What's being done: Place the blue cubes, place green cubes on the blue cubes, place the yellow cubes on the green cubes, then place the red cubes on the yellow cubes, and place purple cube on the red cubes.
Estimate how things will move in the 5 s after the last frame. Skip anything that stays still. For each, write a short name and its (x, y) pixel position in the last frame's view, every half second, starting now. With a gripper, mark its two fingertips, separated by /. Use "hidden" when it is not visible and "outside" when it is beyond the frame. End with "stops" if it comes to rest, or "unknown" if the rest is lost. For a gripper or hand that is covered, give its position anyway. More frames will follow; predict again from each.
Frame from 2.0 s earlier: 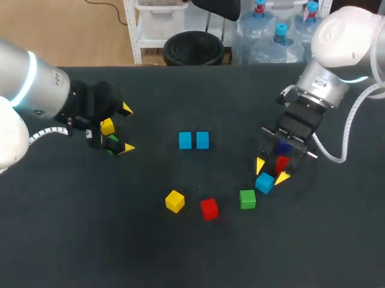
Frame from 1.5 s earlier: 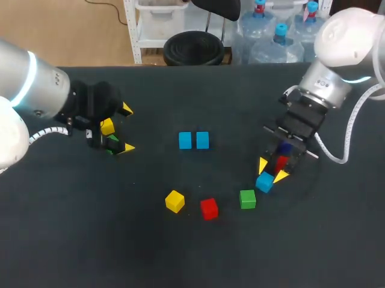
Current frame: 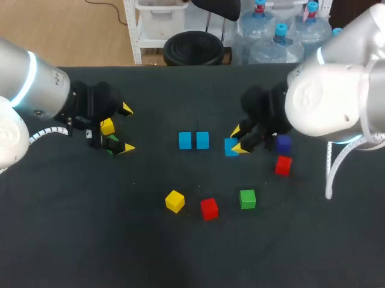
light blue cube: (232, 147) (227, 140) (223, 140) stops
robot's right gripper: (235, 149)/(234, 139) (231, 142)/(231, 132) (227, 142)/(226, 133) (224, 142)/(224, 132) (224, 141)/(223, 132) (224, 142)/(224, 133) (223, 142)/(222, 133) (223, 143)/(223, 132) (226, 144)/(225, 119) (237, 137)/(236, 110) (251, 146)/(248, 117)

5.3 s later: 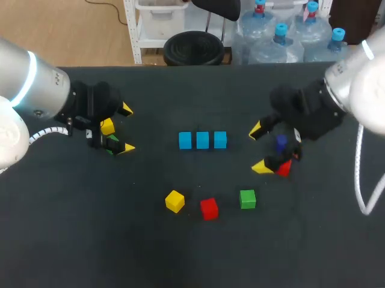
green cube: (247, 199) (247, 199) (247, 199) (247, 199) (247, 199) (243, 178) (239, 157) (228, 140) (214, 130) stops
robot's right gripper: (255, 169)/(253, 138) (262, 200)/(260, 165) (260, 211)/(256, 176) (255, 214)/(250, 180) (251, 211)/(248, 186) (250, 202)/(249, 191) (248, 173)/(247, 162) (230, 143)/(229, 133) (216, 135)/(215, 125) stops

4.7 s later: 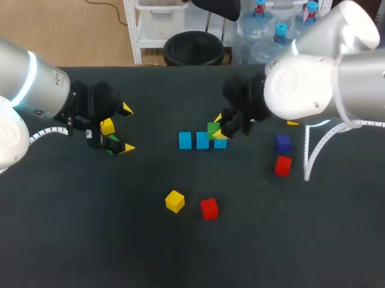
robot's right gripper: (216, 136)/(217, 127) (214, 136)/(215, 127) (213, 136)/(214, 127) (213, 136)/(214, 127) (213, 136)/(214, 127) (214, 136)/(215, 127) (214, 139)/(215, 125) (214, 138)/(216, 113) (231, 124)/(234, 100) (270, 120)/(267, 94) (287, 121)/(283, 94)

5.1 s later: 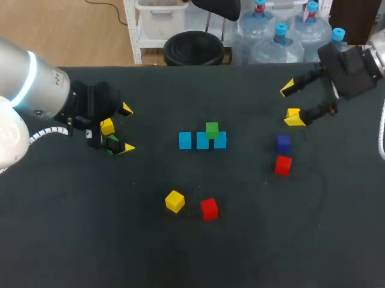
robot's left gripper: (130, 115)/(131, 147) (112, 116)/(110, 149) (112, 118)/(97, 150) (122, 122)/(102, 150) (120, 123)/(98, 148) (119, 130)/(100, 148) (116, 133)/(99, 148) (119, 135)/(100, 149) (119, 134)/(105, 144) (118, 137)/(105, 146) (116, 137)/(107, 143)

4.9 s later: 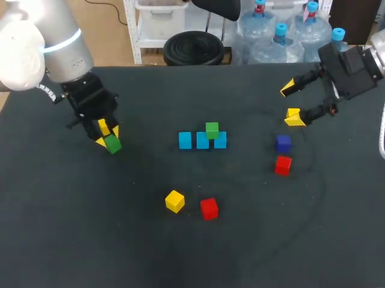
green cube: (112, 144) (130, 136) (147, 127) (164, 126) (178, 127) (186, 127) (190, 129) (192, 130) stops
robot's left gripper: (116, 137)/(106, 144) (127, 119)/(120, 128) (141, 121)/(138, 130) (161, 118)/(160, 127) (175, 121)/(174, 130) (184, 121)/(183, 130) (187, 122)/(186, 131) (190, 125)/(189, 134) stops

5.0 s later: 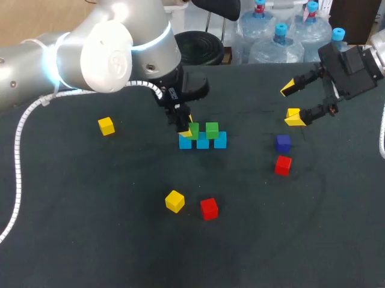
robot's left gripper: (189, 126)/(188, 134) (190, 125)/(189, 134) (190, 119)/(187, 141) (190, 124)/(189, 136) (190, 124)/(189, 135) (191, 125)/(190, 136) (192, 126)/(191, 135) (192, 121)/(190, 139) (186, 102)/(183, 128) (156, 100)/(156, 129) (133, 102)/(134, 132)

